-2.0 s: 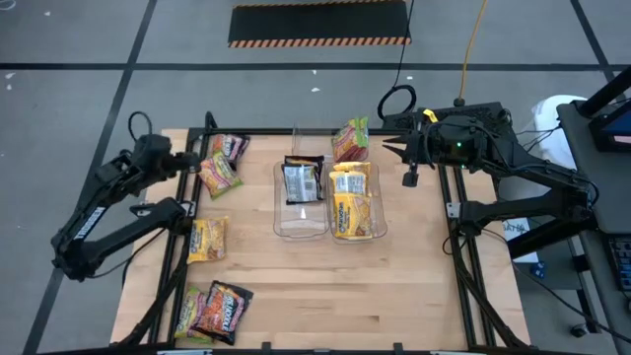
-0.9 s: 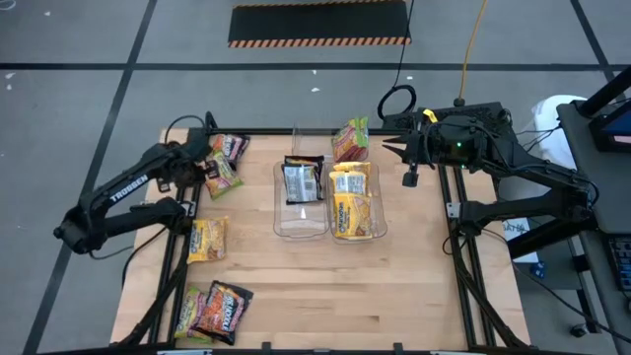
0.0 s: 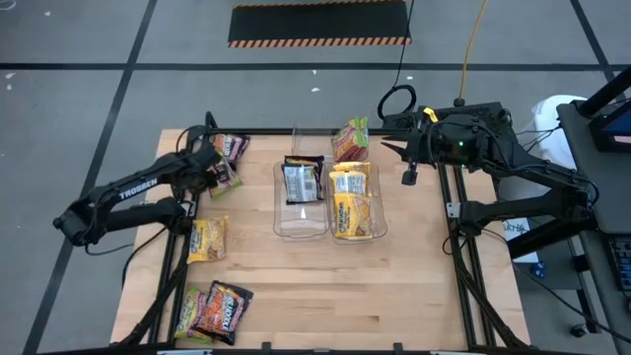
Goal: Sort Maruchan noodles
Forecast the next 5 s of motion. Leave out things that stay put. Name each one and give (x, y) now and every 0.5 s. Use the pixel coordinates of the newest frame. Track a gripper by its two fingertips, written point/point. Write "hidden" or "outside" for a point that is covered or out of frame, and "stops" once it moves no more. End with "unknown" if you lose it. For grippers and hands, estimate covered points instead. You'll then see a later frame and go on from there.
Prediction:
green and pink noodle packet: (220, 175) (225, 173) (225, 172) (230, 176) (232, 177) (232, 166) (241, 149) (262, 135) (295, 132) (311, 138) (314, 145)
robot's left gripper: (207, 187)/(212, 185) (213, 185)/(218, 184) (215, 186)/(216, 186) (221, 188)/(221, 188) (223, 185)/(224, 185) (224, 171)/(224, 171) (222, 151)/(222, 151) (248, 135)/(248, 135) (283, 131)/(283, 131) (297, 134)/(297, 134) (302, 146)/(302, 146)
robot's right gripper: (381, 142)/(382, 139) (381, 142)/(382, 139) (381, 142)/(382, 139) (381, 142)/(382, 139) (381, 142)/(382, 139) (381, 142)/(382, 140) (381, 142)/(382, 140) (381, 143)/(381, 140) (368, 145)/(368, 142) (361, 135)/(361, 133) (346, 144)/(347, 138)

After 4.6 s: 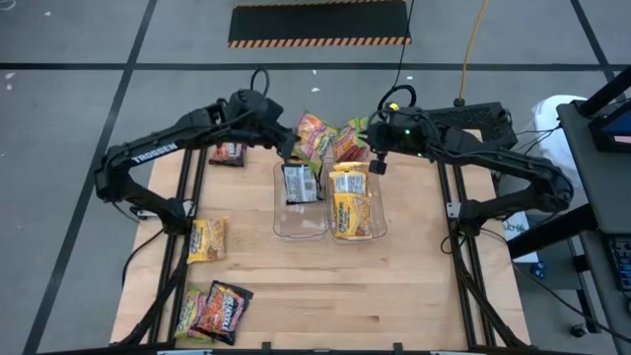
green and pink noodle packet: (314, 140) (314, 146) (315, 151) (316, 155) (316, 155) (315, 156) (316, 152) (318, 145) stops
robot's left gripper: (299, 137)/(299, 137) (303, 147)/(303, 147) (303, 149)/(303, 149) (304, 153)/(304, 153) (304, 153)/(304, 153) (304, 152)/(304, 152) (303, 151)/(303, 151) (298, 143)/(299, 143) (298, 141)/(299, 141) (298, 141)/(299, 142) (304, 146)/(308, 150)
robot's right gripper: (358, 137)/(359, 134) (345, 143)/(346, 136) (343, 152)/(343, 145) (335, 148)/(336, 141) (333, 155)/(333, 148) (332, 155)/(332, 154) (333, 151)/(333, 151) (339, 140)/(339, 140) stops

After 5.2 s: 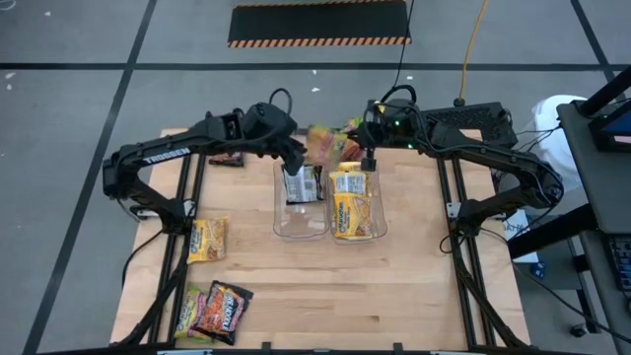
green and pink noodle packet: (325, 146) (336, 154) (338, 135) (335, 123) (331, 111) (330, 106) (320, 114) (321, 120) (326, 124) (333, 131) (332, 132)
robot's left gripper: (303, 145)/(306, 149) (296, 138)/(299, 143) (285, 136)/(289, 141) (272, 135)/(276, 139) (247, 127)/(251, 132) (228, 125)/(232, 130) (222, 132)/(226, 138) (220, 134)/(224, 140) stops
robot's right gripper: (343, 135)/(343, 135) (343, 134)/(343, 134) (340, 118)/(340, 118) (332, 110)/(332, 110) (340, 95)/(340, 95) (345, 94)/(345, 94) (330, 108)/(330, 108) (327, 115)/(327, 115) (333, 117)/(333, 117) (341, 127)/(341, 127) (341, 123)/(341, 123)

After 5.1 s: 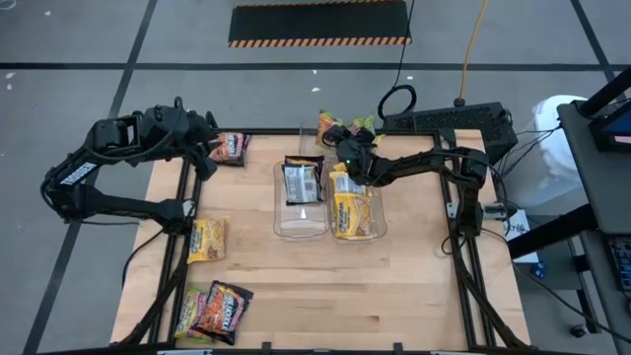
green and pink noodle packet: (331, 131) (336, 129) (339, 131) (339, 134) (337, 135) (337, 136) (337, 136) (336, 136) (333, 141) (329, 144) (327, 146)
robot's left gripper: (218, 137)/(222, 143) (218, 137)/(222, 143) (216, 139)/(220, 145) (216, 140)/(219, 146) (215, 140)/(219, 146) (216, 138)/(219, 144) (240, 125)/(243, 131) (278, 122)/(280, 127) (306, 137)/(307, 140) (312, 135)/(313, 137) (313, 128)/(314, 131)
robot's right gripper: (340, 124)/(340, 124) (347, 124)/(347, 124) (351, 124)/(351, 124) (346, 126)/(346, 126) (345, 126)/(347, 127) (346, 126)/(346, 127) (346, 126)/(346, 126) (345, 125)/(345, 125) (345, 124)/(345, 124) (340, 124)/(340, 124) (346, 105)/(346, 105)

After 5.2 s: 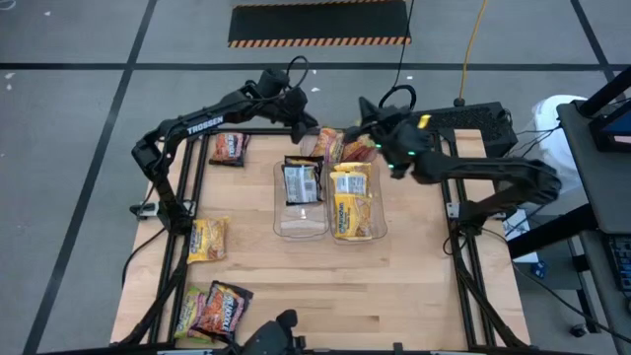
robot's left gripper: (316, 123)/(317, 126) (334, 121)/(335, 124) (345, 130)/(347, 133) (337, 132)/(338, 135) (344, 127)/(345, 131) (344, 126)/(345, 127) (348, 121)/(350, 124) (345, 130)/(348, 132) (344, 134)/(346, 137) (346, 134)/(347, 137) (346, 140)/(348, 143)
robot's right gripper: (359, 100)/(359, 100) (386, 105)/(386, 105) (394, 109)/(394, 109) (402, 110)/(402, 110) (401, 111)/(401, 111) (403, 110)/(403, 110) (404, 110)/(404, 110) (405, 110)/(405, 110) (410, 108)/(410, 108) stops

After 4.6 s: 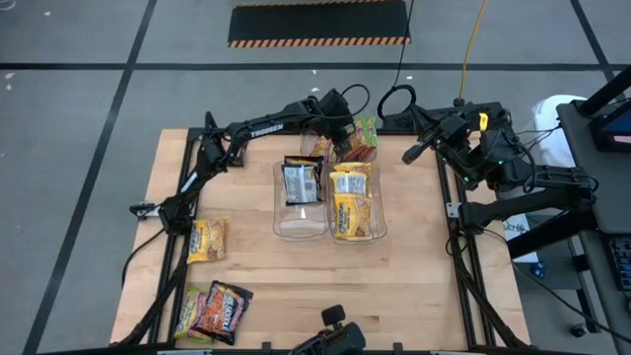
robot's left gripper: (346, 134)/(347, 137) (344, 137)/(346, 140) (337, 130)/(339, 133) (341, 132)/(343, 135) (341, 130)/(342, 133) (339, 131)/(340, 133) (333, 133)/(334, 135) (332, 133)/(334, 135) (333, 135)/(333, 135) (334, 125)/(334, 125) (319, 123)/(319, 123)

